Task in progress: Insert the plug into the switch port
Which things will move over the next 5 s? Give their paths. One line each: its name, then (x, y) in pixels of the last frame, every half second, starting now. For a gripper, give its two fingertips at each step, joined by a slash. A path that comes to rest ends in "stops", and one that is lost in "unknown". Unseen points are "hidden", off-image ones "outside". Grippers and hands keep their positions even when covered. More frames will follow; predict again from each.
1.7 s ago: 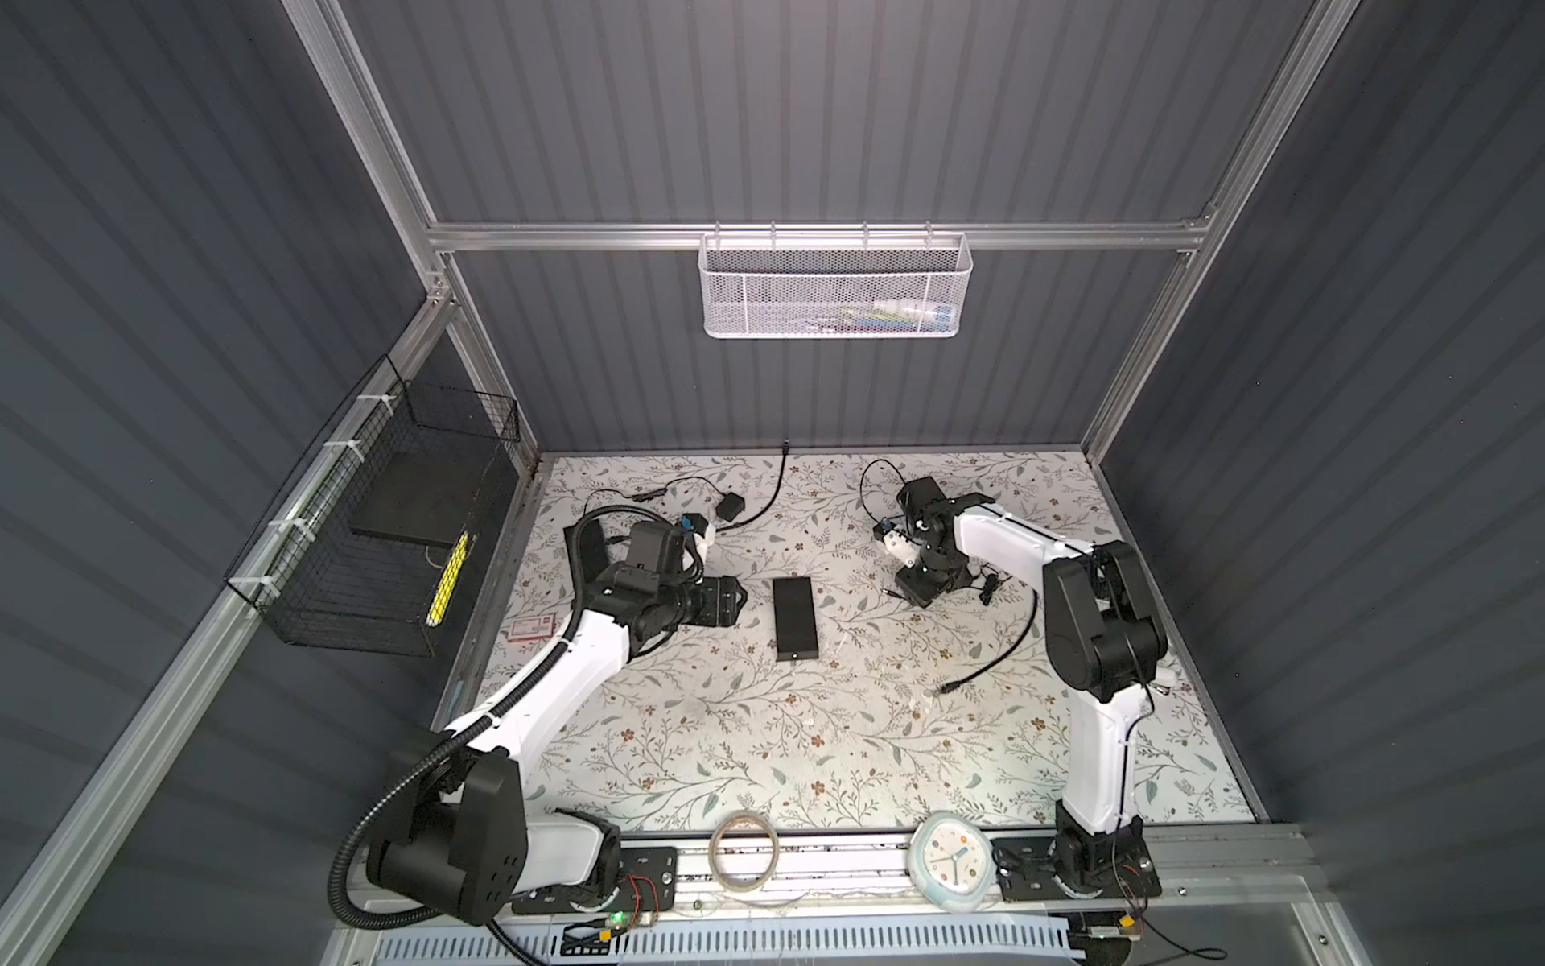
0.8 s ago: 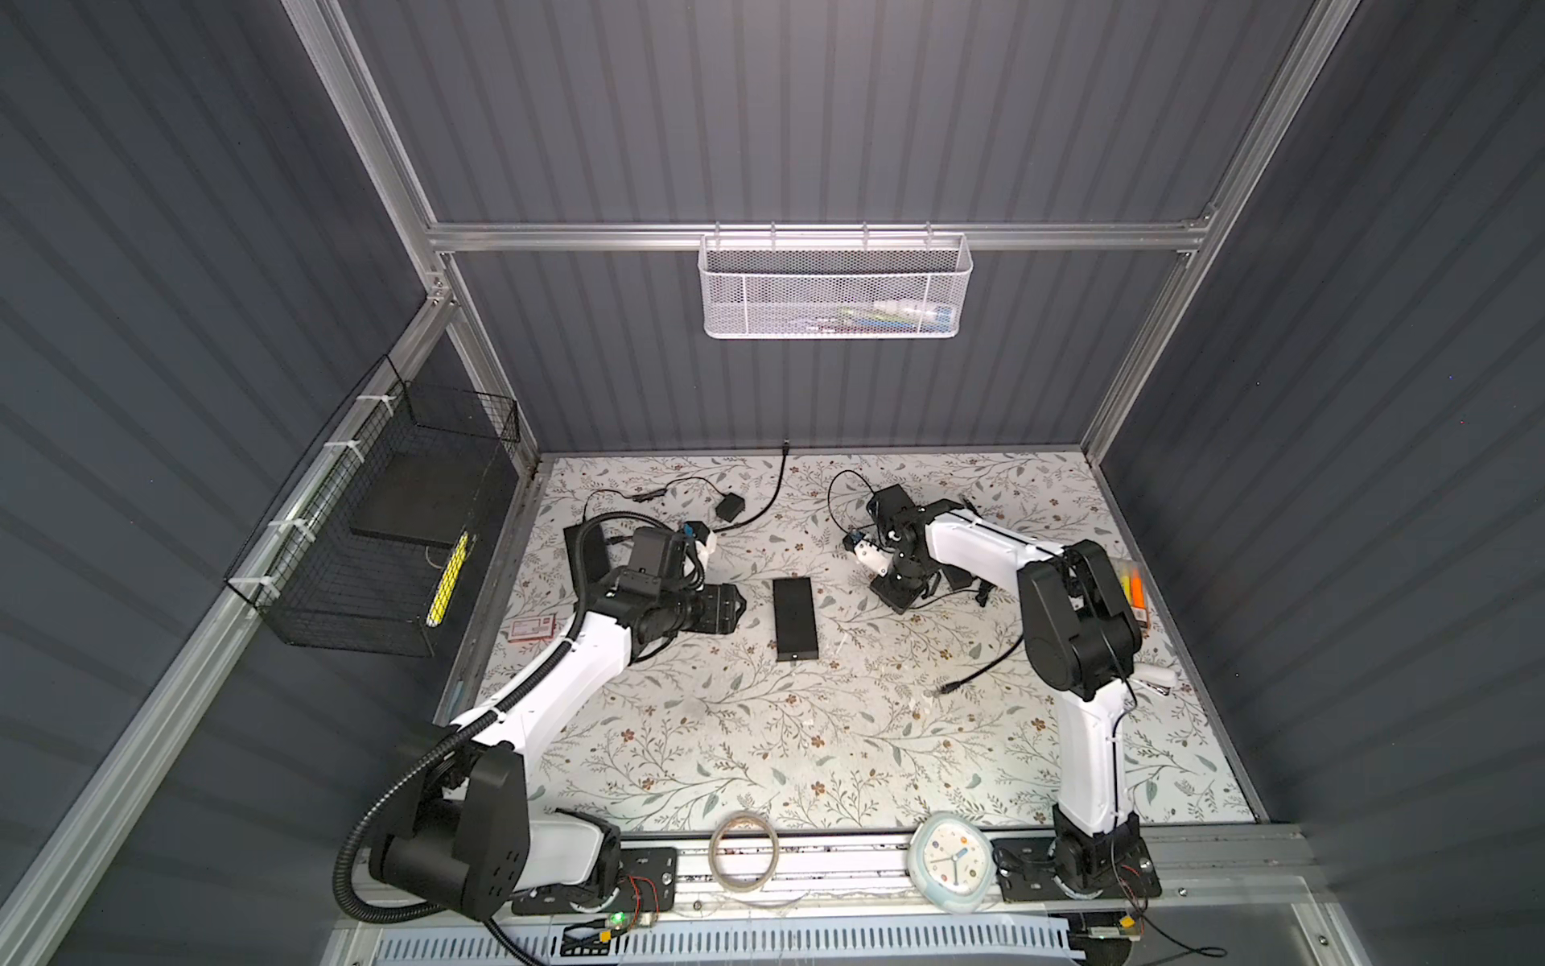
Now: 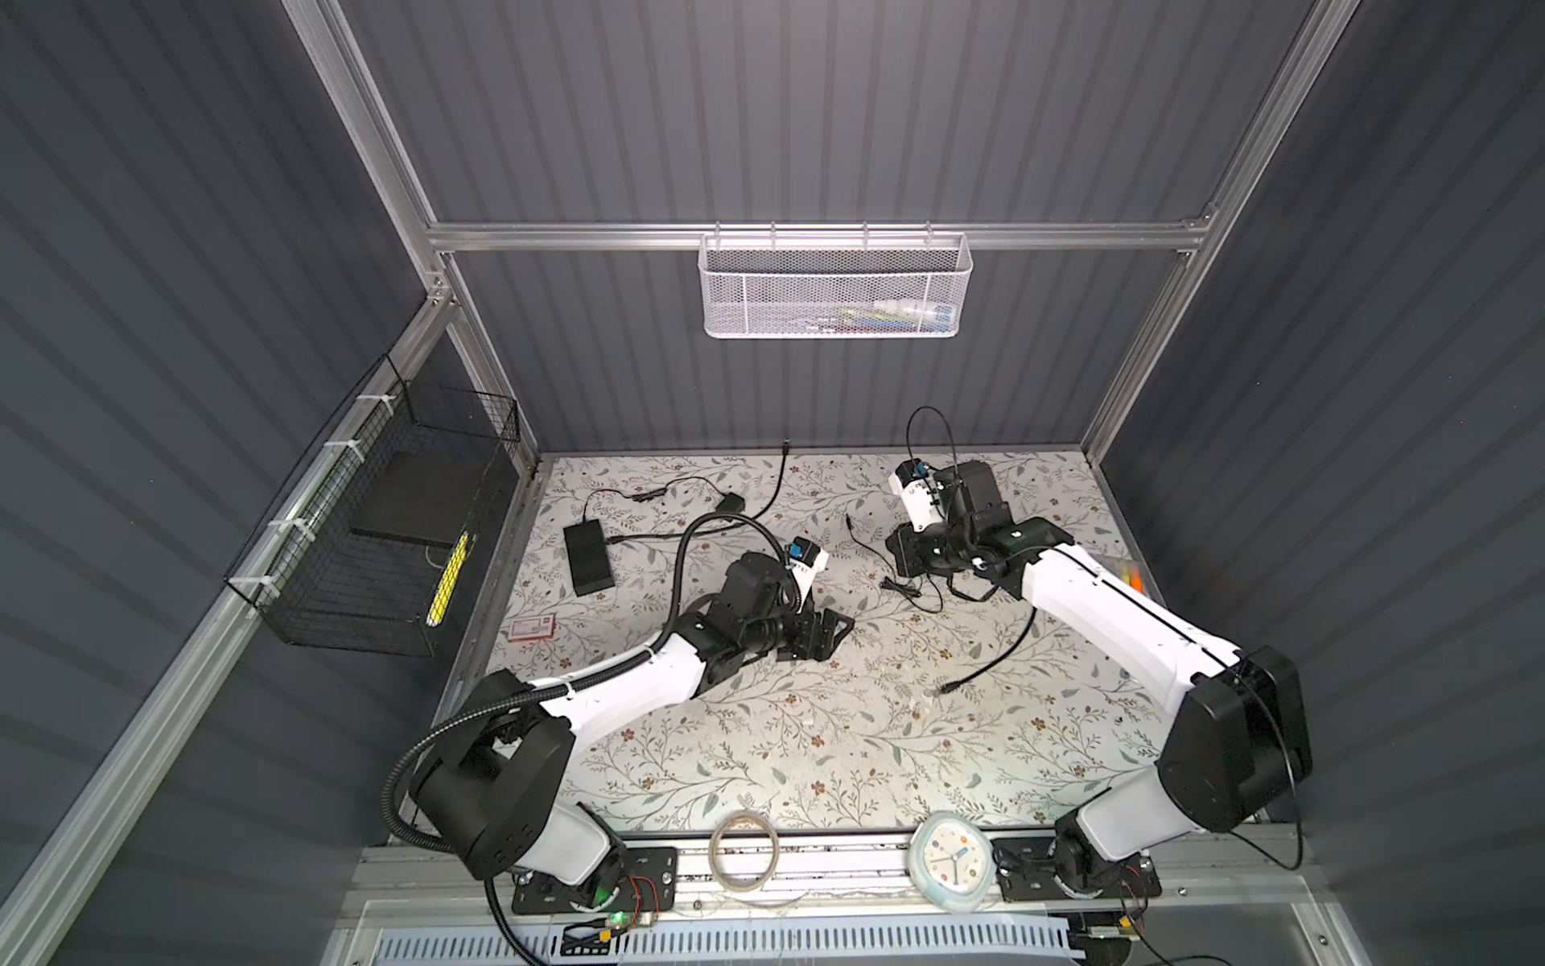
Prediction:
black barrel plug on thin cord: (850, 522) hidden hidden (864, 505) (842, 543) (837, 561) stops
robot's left gripper: (812, 603)/(849, 620) (766, 566)/(805, 578) (749, 577)/(789, 586) (774, 579)/(809, 585) (822, 561)/(851, 562) (829, 557)/(857, 556) (838, 546)/(854, 545) stops
robot's right gripper: (888, 546)/(891, 545) (880, 563)/(899, 555) (889, 573)/(897, 570) (904, 571)/(905, 570) (894, 605)/(895, 604) (889, 600)/(890, 599) (893, 617)/(893, 617) (898, 617)/(899, 616) (900, 621)/(901, 621) (898, 625)/(908, 617) (864, 584)/(883, 573)

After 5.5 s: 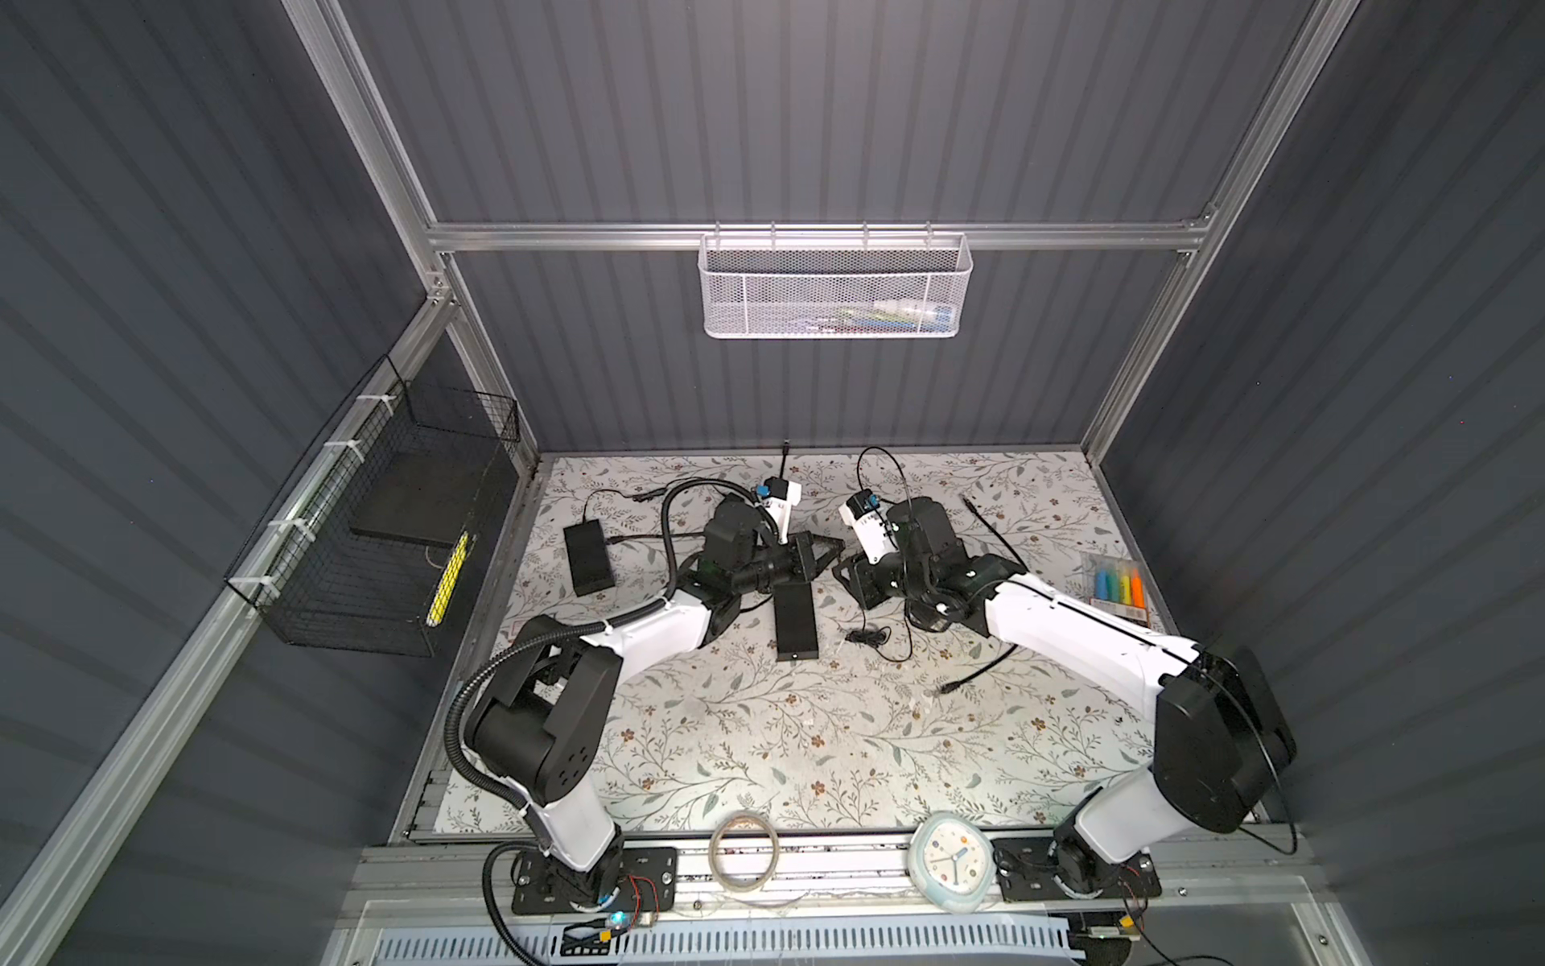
robot's left gripper: (840, 545)/(842, 544) (839, 549)/(841, 549) (836, 549)/(838, 548) (822, 547)/(840, 544) (745, 530)/(772, 524) (761, 551)/(789, 548) (780, 546)/(807, 545) (777, 567)/(803, 567) (753, 564)/(781, 563) (774, 549)/(801, 552) (781, 562)/(807, 564)
robot's right gripper: (835, 572)/(848, 566) (836, 567)/(842, 564) (833, 566)/(836, 564) (833, 569)/(835, 568) (837, 618)/(838, 617) (820, 697)/(821, 696) (818, 684)/(820, 684) (833, 666)/(835, 665) (836, 661)/(837, 660) stops

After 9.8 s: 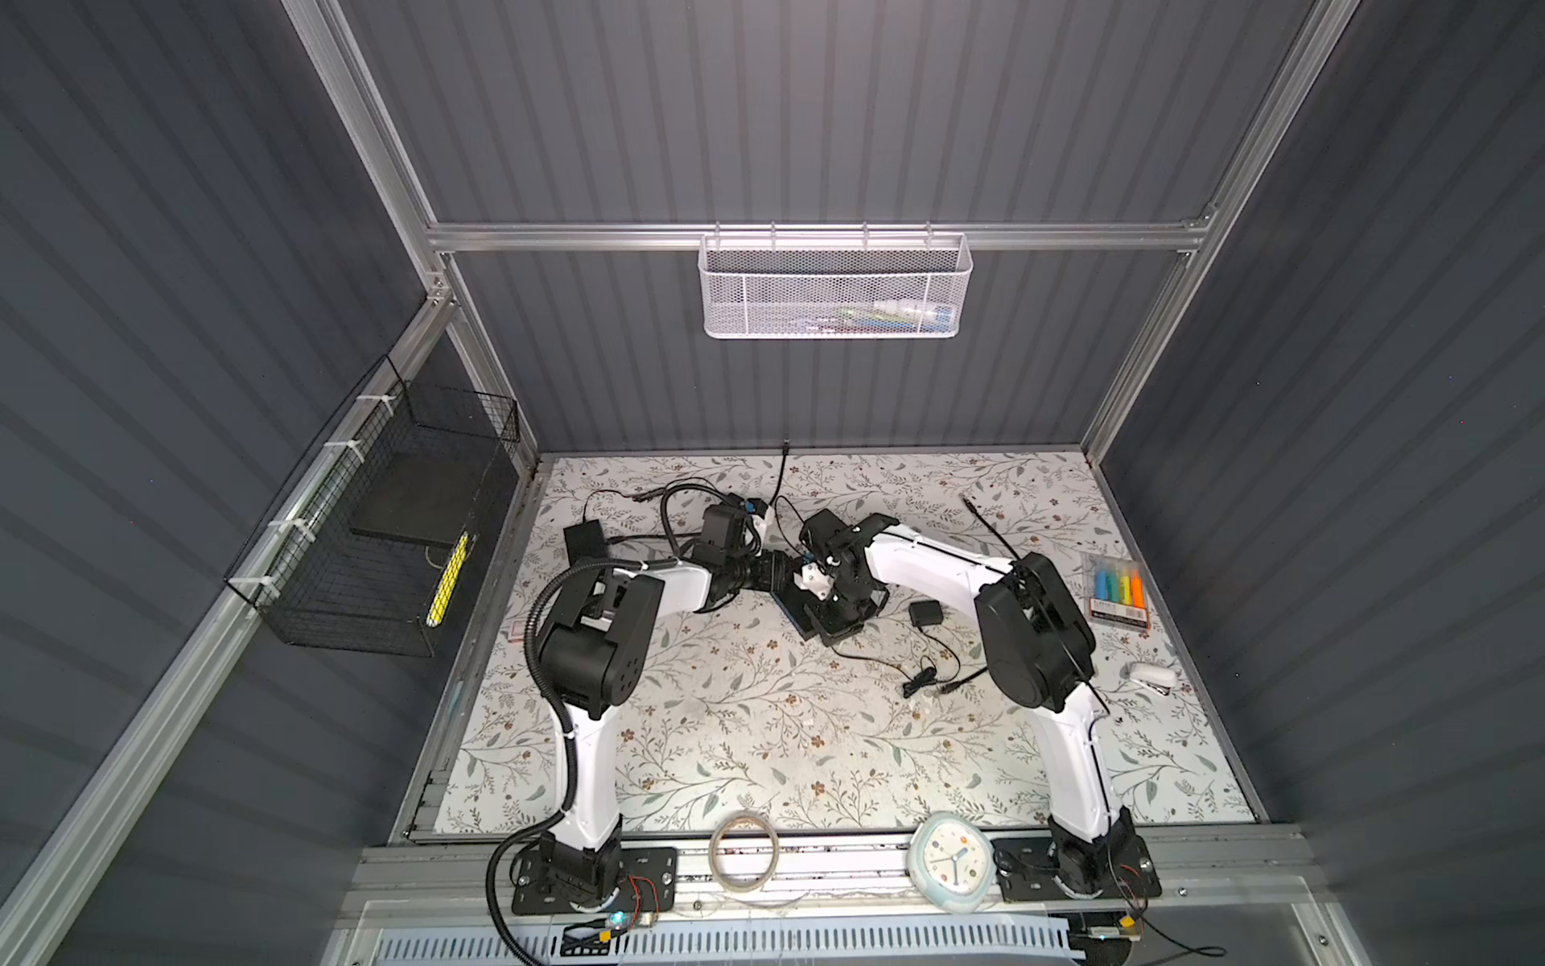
black barrel plug on thin cord: (826, 642) (828, 640) (831, 637) (833, 635) (833, 635) (833, 635) (833, 633) (833, 633) (834, 626) (835, 618) (838, 613)
robot's right gripper: (827, 642)/(828, 641) (828, 639)/(829, 639) (830, 636)/(831, 636) (830, 634)/(832, 634) (830, 634)/(832, 633) (830, 635)/(835, 633) (845, 629)/(860, 622) (838, 619)/(857, 620) (827, 617)/(843, 624) (822, 600)/(838, 606) (831, 589)/(847, 590)

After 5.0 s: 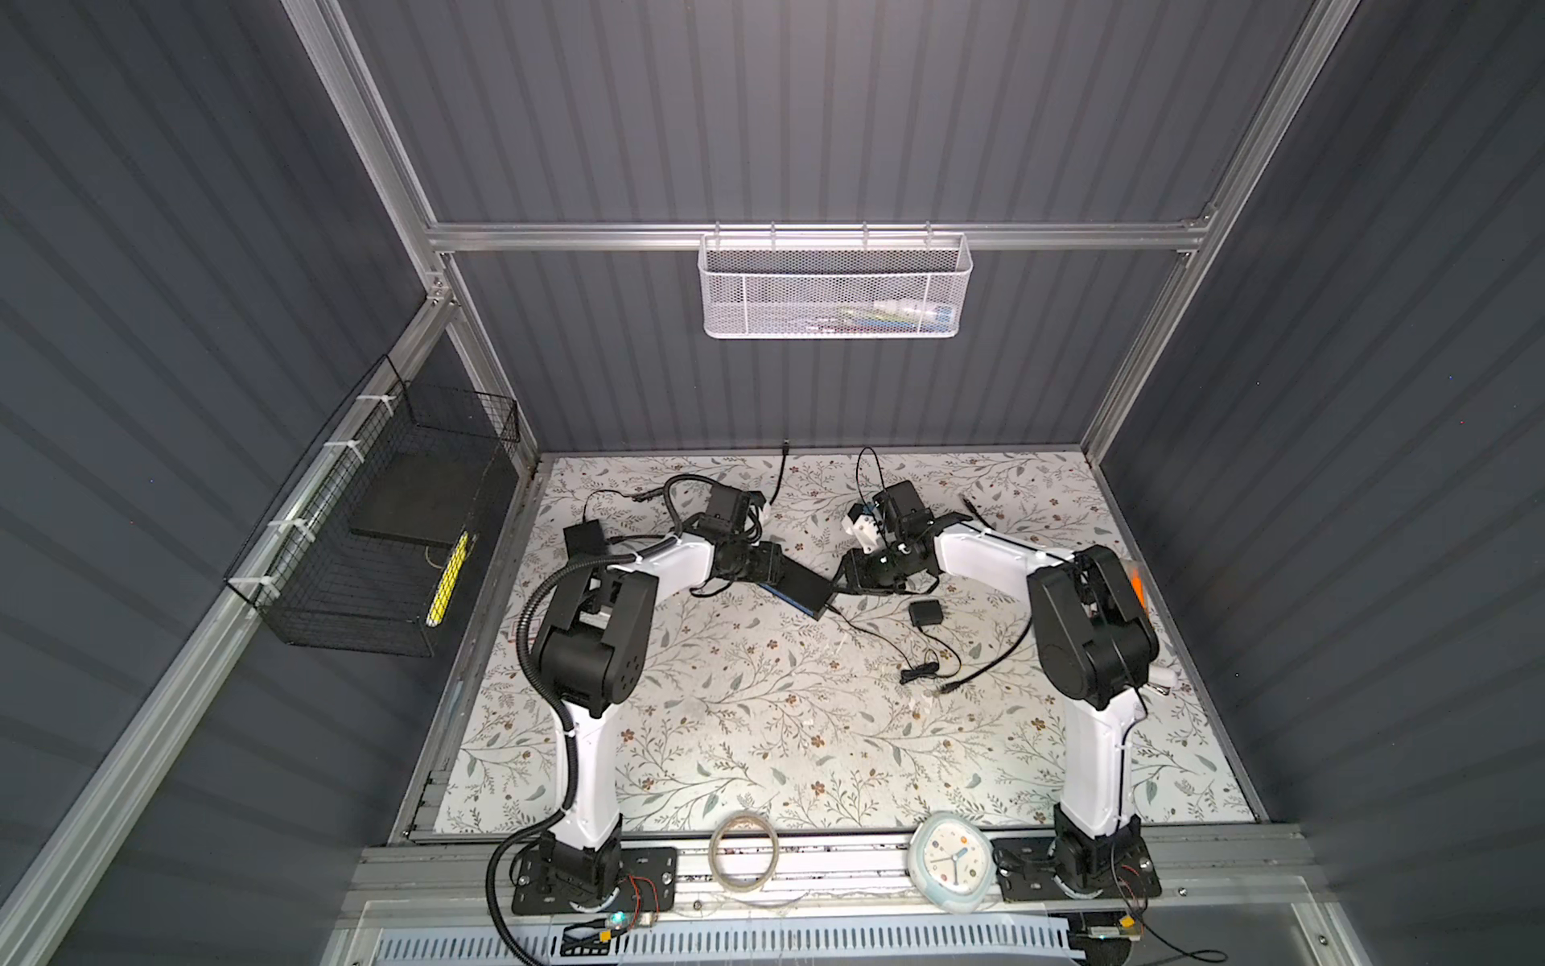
robot's right gripper: (832, 589)/(847, 589) (850, 619)/(861, 608) (847, 625)/(854, 617) (839, 620)/(843, 616) stops

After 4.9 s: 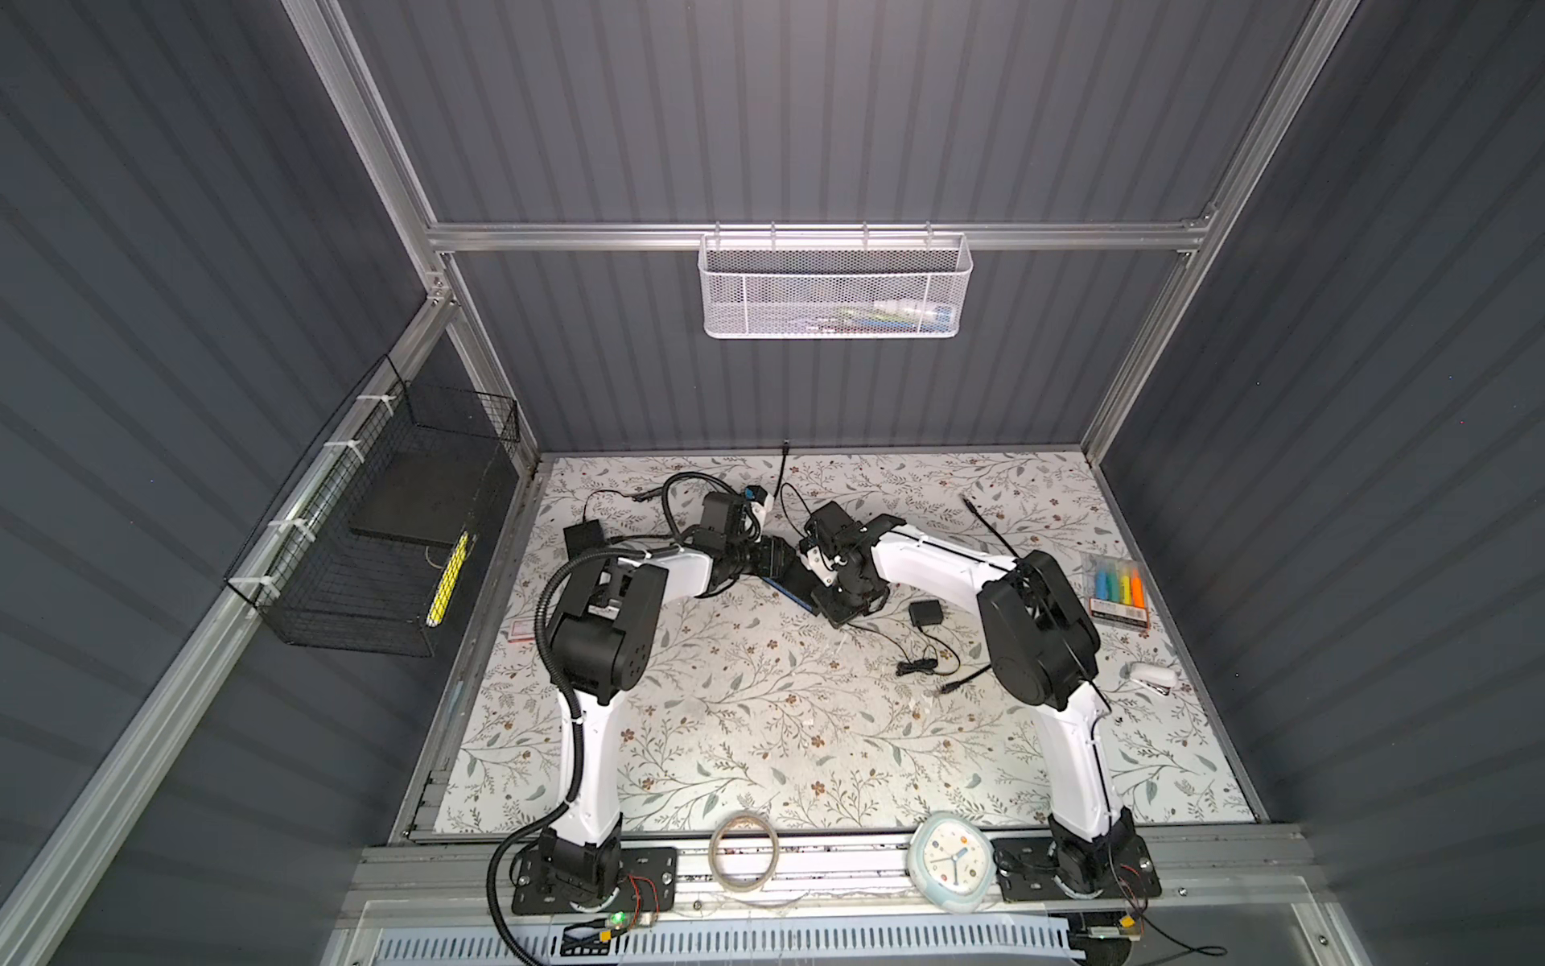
robot's right gripper: (834, 616)/(836, 615) (835, 617)/(837, 615) (838, 618)/(840, 617) (839, 617)/(841, 616) (841, 616)/(843, 614) (842, 614)/(844, 612) (842, 614)/(844, 613) (844, 615)/(846, 614) (833, 623)/(845, 615) (853, 598)/(872, 591) (836, 608)/(853, 609)

